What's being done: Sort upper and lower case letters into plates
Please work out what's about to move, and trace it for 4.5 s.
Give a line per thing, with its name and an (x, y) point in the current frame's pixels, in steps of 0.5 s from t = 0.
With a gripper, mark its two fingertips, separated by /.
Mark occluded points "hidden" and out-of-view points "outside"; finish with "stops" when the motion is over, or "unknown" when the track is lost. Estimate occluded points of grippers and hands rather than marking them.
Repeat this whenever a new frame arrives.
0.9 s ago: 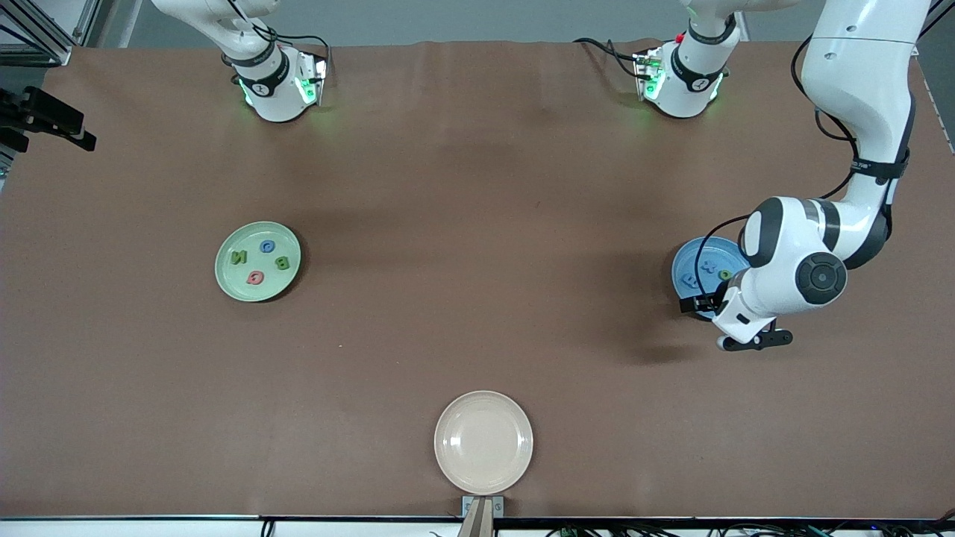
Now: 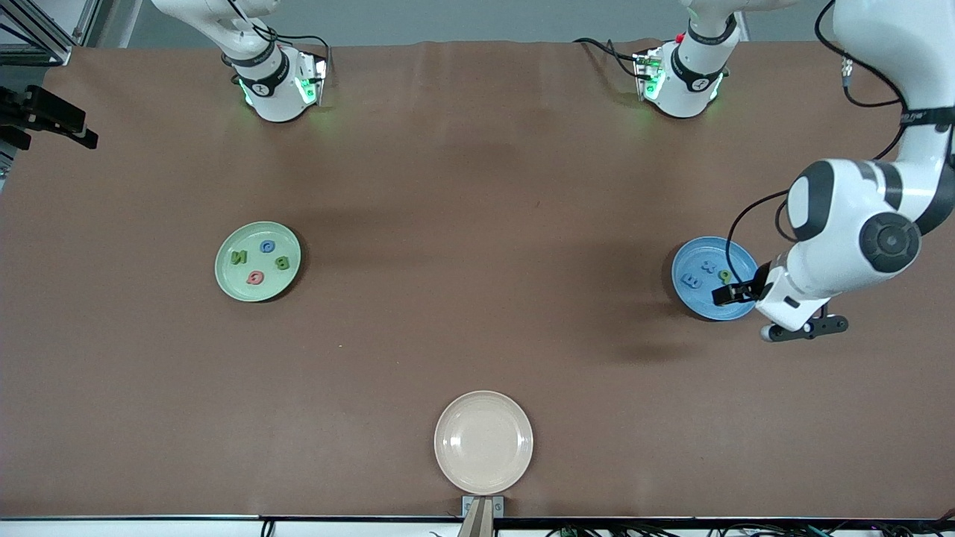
robot's left gripper: (720, 301)/(764, 294) (747, 276)/(796, 269) (777, 245)/(834, 242) (816, 237)/(877, 233) (846, 217)/(909, 216) (848, 215)/(912, 215) (848, 216)/(911, 214) (844, 217)/(907, 214) (843, 217)/(907, 214) (836, 217)/(899, 214)

